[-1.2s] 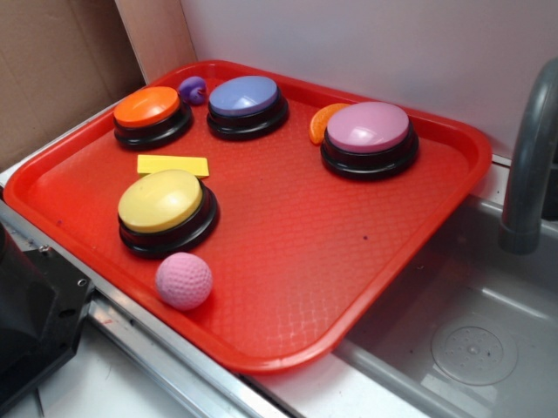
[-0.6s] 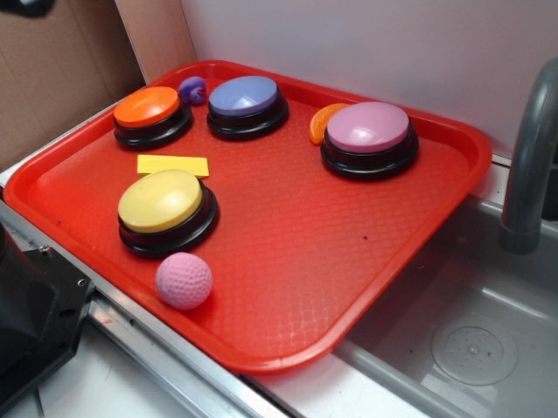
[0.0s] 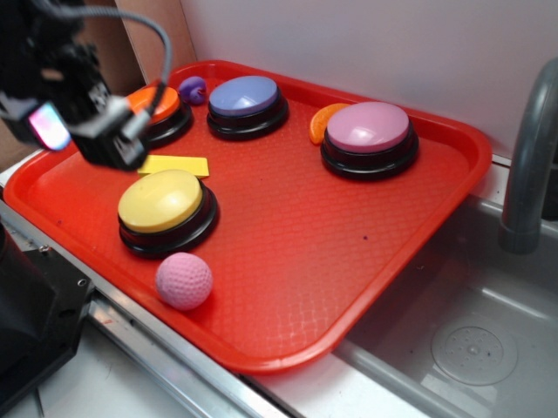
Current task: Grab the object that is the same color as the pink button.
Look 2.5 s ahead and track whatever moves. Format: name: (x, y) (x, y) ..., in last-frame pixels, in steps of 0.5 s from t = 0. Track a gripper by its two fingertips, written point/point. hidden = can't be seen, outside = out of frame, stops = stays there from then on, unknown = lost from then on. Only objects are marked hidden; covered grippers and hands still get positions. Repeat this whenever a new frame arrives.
pink dimpled ball: (184, 280) (185, 281) (188, 281) (189, 282) (163, 198) (138, 114)
robot's right gripper: (69, 148)/(128, 158) (127, 248)/(190, 261) (157, 288)/(218, 303) (175, 294)/(222, 306) (154, 241)/(190, 249) (129, 98)/(165, 99)

